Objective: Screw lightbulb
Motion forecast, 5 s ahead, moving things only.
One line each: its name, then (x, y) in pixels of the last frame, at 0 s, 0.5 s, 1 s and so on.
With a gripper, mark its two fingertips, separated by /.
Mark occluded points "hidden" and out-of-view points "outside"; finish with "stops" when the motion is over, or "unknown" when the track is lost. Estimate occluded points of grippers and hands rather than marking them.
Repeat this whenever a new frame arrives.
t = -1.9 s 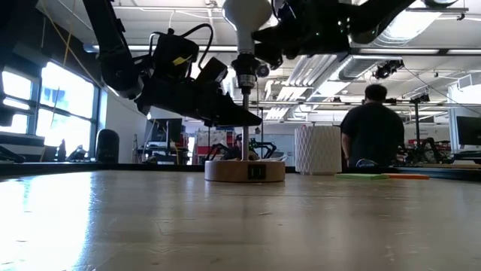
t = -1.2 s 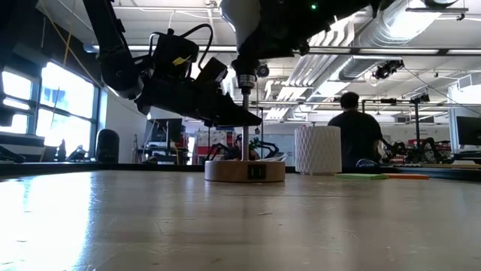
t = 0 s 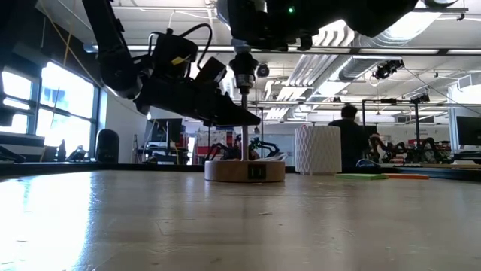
white light bulb: (241, 17) (245, 16) (244, 16) (257, 13) (249, 15) (247, 16) (246, 16) (243, 16) (242, 16) (233, 19) (232, 20)
robot's right gripper: (234, 41)/(245, 43) (238, 38)/(246, 42) (242, 36)/(240, 43) (257, 32)/(251, 39) (251, 34)/(244, 44) (256, 29)/(255, 38) (242, 31)/(255, 40) (237, 36)/(252, 42) (235, 35)/(246, 39) (230, 39)/(237, 42) (235, 40)/(235, 46)

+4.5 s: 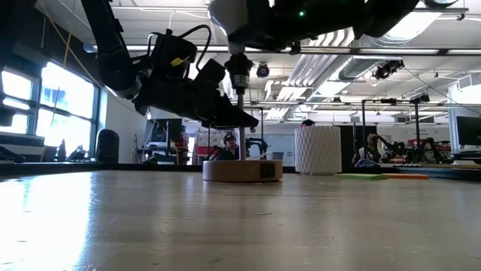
white light bulb: (233, 19) (232, 20) (241, 11) hidden hidden hidden (348, 131) (354, 146) (358, 156) (361, 156) (366, 154)
robot's left gripper: (255, 132)/(255, 132) (256, 132)/(256, 131) (255, 132)/(255, 132) (255, 133)/(255, 133) (255, 133)/(255, 133) (255, 133)/(255, 133) (254, 133)/(255, 133) (254, 133)/(255, 133) (252, 138)/(253, 137) (240, 134)/(240, 134) (230, 131)/(230, 131)
robot's right gripper: (230, 39)/(237, 42) (235, 40)/(235, 46) (242, 30)/(239, 36) outside/(245, 6) outside (309, 40)/(307, 51) (348, 126)/(348, 135) (369, 160)/(371, 167) (371, 162)/(375, 173) (358, 134)/(361, 149) (316, 83)/(318, 95)

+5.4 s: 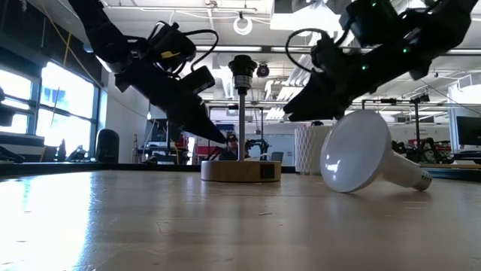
white light bulb: (370, 153) (388, 152) (440, 153) (479, 172) (479, 179) (479, 178) (478, 172) (471, 158) (447, 155) (433, 156) (422, 156)
lamp with round wooden base: (241, 126) (236, 127) (226, 127) stops
robot's left gripper: (224, 139)/(224, 139) (204, 158)/(204, 160) (177, 132)/(178, 129) (172, 69)/(169, 61) (145, 63)/(144, 59) (136, 76)/(136, 74) (132, 76)/(132, 76) (131, 85)/(131, 85) (130, 80)/(130, 80) (124, 55)/(124, 55) (124, 57)/(124, 57)
robot's right gripper: (284, 111)/(289, 119) (276, 143)/(279, 149) (292, 92)/(291, 97) (355, 38)/(348, 48) (378, 44)/(370, 54) (370, 57)/(364, 66) (365, 77)/(362, 84) (364, 95)/(363, 102) (370, 83)/(367, 91) (408, 44)/(395, 56) (407, 48)/(394, 58)

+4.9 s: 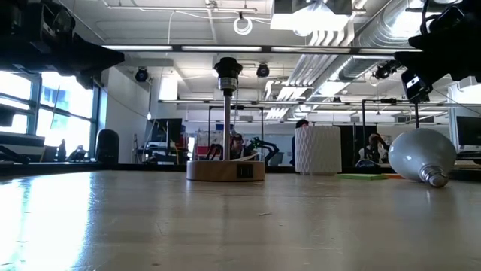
white light bulb: (422, 156) (422, 156) (433, 156) (445, 155) (468, 155) (477, 169) (479, 175) (479, 179) (479, 179) (478, 166) (455, 157)
robot's left gripper: (124, 57)/(124, 57) (124, 57)/(124, 57) (124, 57)/(124, 57) (111, 60)/(111, 60) (120, 66)/(120, 66) (121, 67)/(121, 67) (118, 64)/(118, 64) (113, 61)/(113, 61) stops
robot's right gripper: (408, 46)/(395, 58) (405, 54)/(393, 55) (405, 54)/(393, 55) (405, 54)/(393, 55) (405, 54)/(393, 55) (403, 48)/(391, 52) (380, 89)/(375, 97) (381, 82)/(374, 90) (385, 82)/(377, 90) stops

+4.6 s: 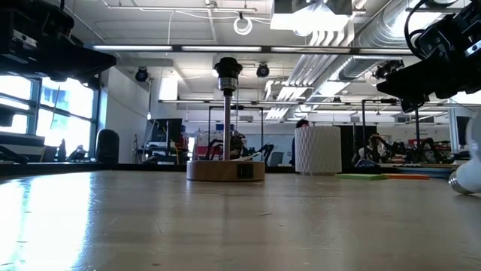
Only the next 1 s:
white light bulb: (478, 163) (449, 156) (425, 152)

